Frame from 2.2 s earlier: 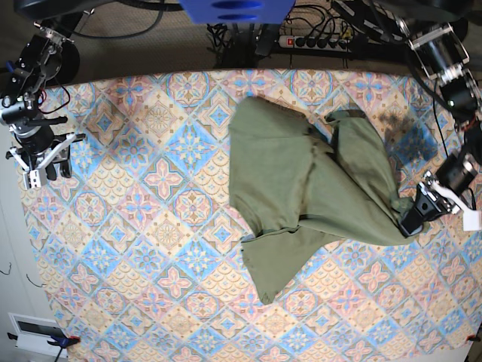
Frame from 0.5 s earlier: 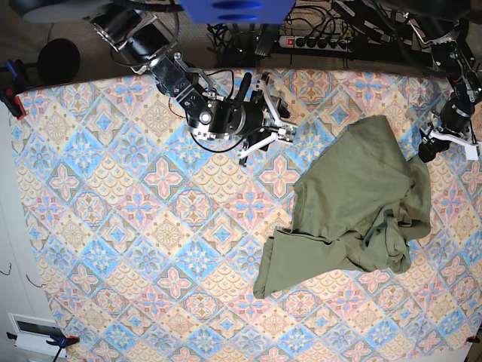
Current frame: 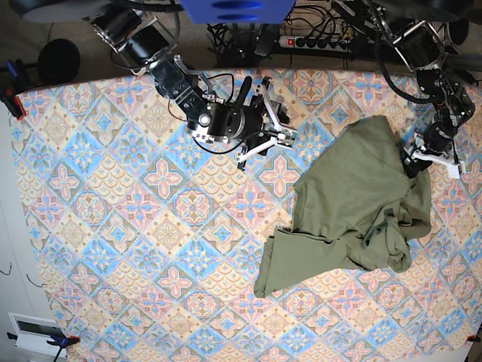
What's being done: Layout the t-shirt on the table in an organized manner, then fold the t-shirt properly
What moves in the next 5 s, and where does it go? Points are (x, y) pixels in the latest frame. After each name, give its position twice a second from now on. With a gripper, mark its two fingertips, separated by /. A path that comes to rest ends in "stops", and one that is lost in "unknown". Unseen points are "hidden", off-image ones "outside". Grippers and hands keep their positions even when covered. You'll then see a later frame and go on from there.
green t-shirt: (354, 211) (347, 202) (343, 198) (340, 193) (336, 190) (334, 193) (317, 202) (255, 210) (235, 208) (236, 206) (243, 254)
robot's left gripper: (417, 160)/(404, 169) (384, 138)/(383, 138) (367, 107)/(366, 107) (367, 101)/(365, 100) (349, 102)/(348, 101) (342, 100)/(341, 99) (361, 109)/(360, 109) (384, 136)/(382, 135) (394, 130)/(393, 130) (380, 143)/(379, 142) (414, 259)/(413, 259)
robot's right gripper: (278, 118)/(273, 131) (282, 122)/(277, 135) (263, 139)/(250, 154) (271, 137)/(258, 149) (279, 116)/(268, 129) (276, 124)/(270, 131) (202, 178)/(201, 179) (120, 205)/(119, 206) (90, 200)/(89, 200) (90, 209)/(89, 209) (65, 294)/(64, 295)

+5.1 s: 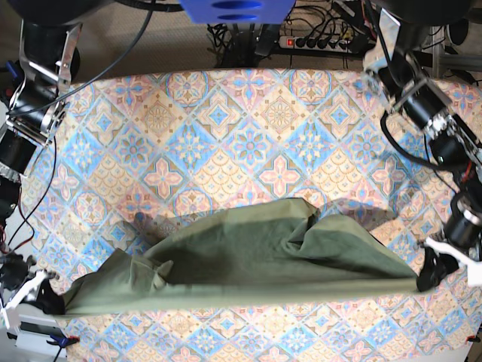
green t-shirt: (245, 264) (235, 321) (223, 315) (234, 261) (242, 215) (243, 196) (244, 189) (245, 181) stops
robot's left gripper: (421, 281)/(419, 281) outside outside (427, 234)/(425, 234) (415, 156)/(414, 156) (425, 130)/(424, 130) (404, 103)/(403, 103) (414, 95)/(398, 87) (431, 90)/(416, 85) (423, 88)/(409, 88) (402, 85)/(388, 83)
robot's right gripper: (62, 304)/(61, 304) outside outside (69, 255)/(68, 255) (79, 155)/(79, 155) (83, 133)/(82, 134) (77, 113)/(67, 119) (78, 84)/(68, 89) (111, 90)/(101, 97) stops

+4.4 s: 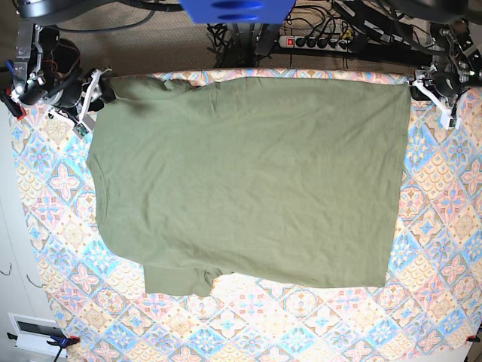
robot's left gripper: (427, 88)/(412, 88) (402, 84)/(388, 81) (399, 81)/(385, 78) (404, 77)/(389, 74) (411, 82)/(389, 79) (410, 80)/(390, 81) (388, 77)/(386, 77) stops
robot's right gripper: (110, 90)/(101, 97) (110, 90)/(100, 97) (110, 91)/(100, 97) (111, 91)/(101, 97) (110, 91)/(101, 97) (110, 90)/(101, 97) (111, 90)/(101, 97) (109, 83)/(97, 91) (113, 92)/(100, 97) (97, 86)/(84, 91) (104, 84)/(91, 88)

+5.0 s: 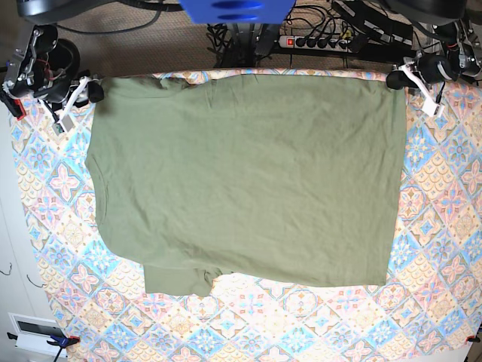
green t-shirt: (244, 179) (244, 179) (242, 177) (240, 171) (237, 175) (232, 192) stops
robot's left gripper: (389, 78)/(388, 77) (389, 78)/(388, 78) (390, 82)/(389, 82) (387, 66)/(386, 66) (402, 104)/(401, 103) (389, 150)/(388, 150) (383, 168)/(382, 168) (373, 161)/(365, 164) (381, 148)/(371, 149) (380, 144)/(371, 145) (380, 143)/(370, 145)
robot's right gripper: (104, 84)/(91, 88) (113, 82)/(101, 86) (108, 80)/(106, 81) (93, 64)/(91, 65) (79, 82)/(77, 82) (78, 125)/(76, 125) (79, 137)/(77, 138) (92, 138)/(79, 140) (97, 106)/(83, 111) (118, 94)/(105, 99) (125, 96)/(122, 97)

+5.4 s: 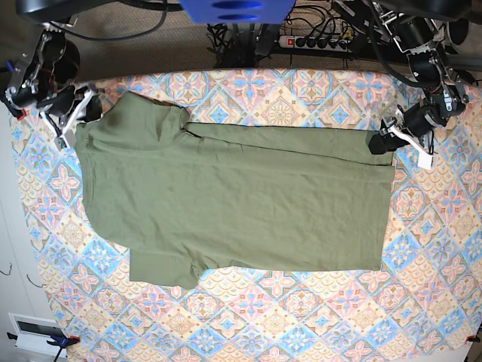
robot's right gripper: (98, 110)/(96, 111) (111, 110)/(96, 118) (147, 90)/(134, 103) (140, 90)/(129, 105) (135, 97)/(133, 100) (110, 125)/(107, 127) (107, 148)/(102, 152) (128, 102)/(113, 117) (136, 98)/(123, 114) (149, 100)/(140, 113) (114, 130)/(113, 131)

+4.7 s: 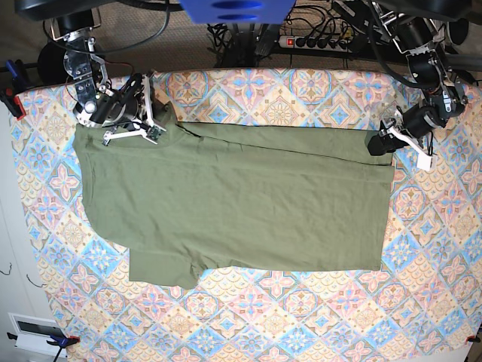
robot's left gripper: (379, 145)/(369, 146) (378, 143)/(368, 145) (378, 143)/(368, 145) (378, 143)/(368, 145) (378, 146)/(369, 147) (379, 147)/(369, 149) (380, 152)/(370, 153) (384, 159)/(374, 161) stops
robot's right gripper: (143, 107)/(142, 108) (112, 148)/(111, 149) (127, 166)/(127, 166) (124, 152)/(112, 164) (136, 161)/(121, 172) (165, 138)/(156, 147) (133, 163)/(123, 172) (150, 166)/(140, 176) (168, 165)/(158, 176) (168, 140)/(159, 149) (186, 151)/(183, 155)

